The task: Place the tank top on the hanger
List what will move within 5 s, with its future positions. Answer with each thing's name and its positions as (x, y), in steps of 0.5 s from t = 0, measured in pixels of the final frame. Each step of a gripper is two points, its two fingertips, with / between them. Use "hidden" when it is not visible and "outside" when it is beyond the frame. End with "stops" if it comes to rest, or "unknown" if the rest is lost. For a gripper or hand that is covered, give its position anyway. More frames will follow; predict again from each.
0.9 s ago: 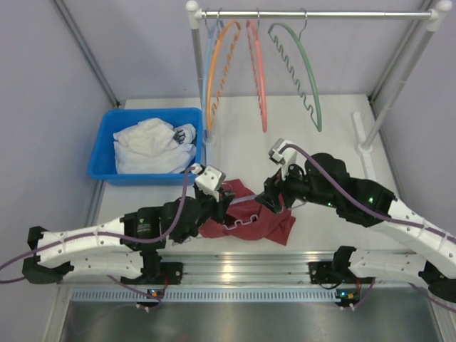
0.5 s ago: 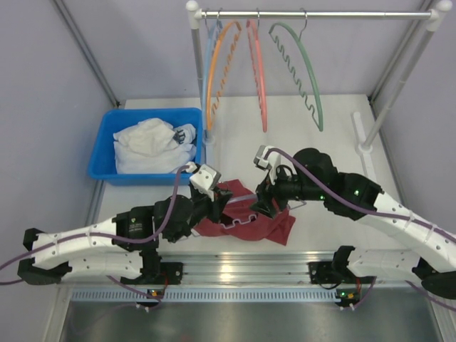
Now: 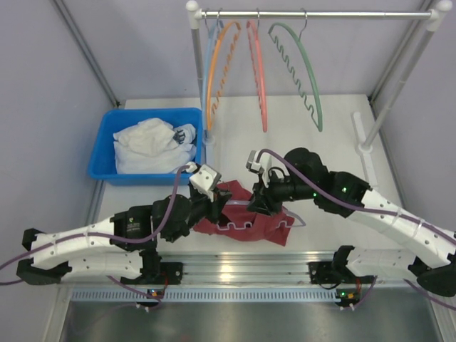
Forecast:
dark red tank top: (244, 214) (246, 214) (250, 213) (262, 209) (274, 204) (303, 183) (333, 150) (347, 127) (352, 119) (359, 110) (360, 106)
lavender hanger: (242, 214) (244, 215) (253, 209) (280, 203) (309, 195) (340, 163) (360, 126) (370, 100) (376, 88) (382, 79) (383, 75)
robot's left gripper: (230, 192)/(231, 193) (230, 191)/(231, 191) (229, 179)/(243, 188) (227, 176)/(241, 186) (225, 170)/(238, 180) (222, 173)/(235, 185) (223, 177)/(236, 189) (226, 179)/(239, 191) (229, 179)/(243, 192) (232, 179)/(246, 192) (238, 181)/(252, 193)
robot's right gripper: (247, 208)/(249, 202) (246, 211)/(247, 209) (259, 204)/(260, 202) (290, 197)/(292, 196) (317, 189)/(319, 189) (348, 159)/(351, 159) (374, 106)/(376, 106) (379, 87)/(382, 88) (385, 81)/(388, 82) (392, 70)/(395, 71) (392, 63)/(395, 64)

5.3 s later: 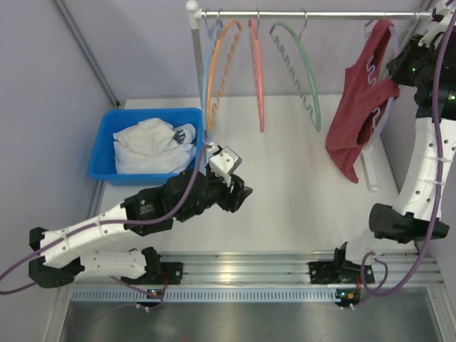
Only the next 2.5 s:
robot's left gripper: (238, 177)/(251, 189) (240, 178)/(253, 189) (239, 177)/(253, 188) (239, 177)/(253, 188) (235, 176)/(249, 186) (229, 181)/(244, 189)
robot's right gripper: (391, 65)/(394, 65) (391, 65)/(394, 65) (386, 61)/(403, 64) (389, 61)/(417, 65) (347, 131)/(369, 134) (336, 167)/(358, 170)

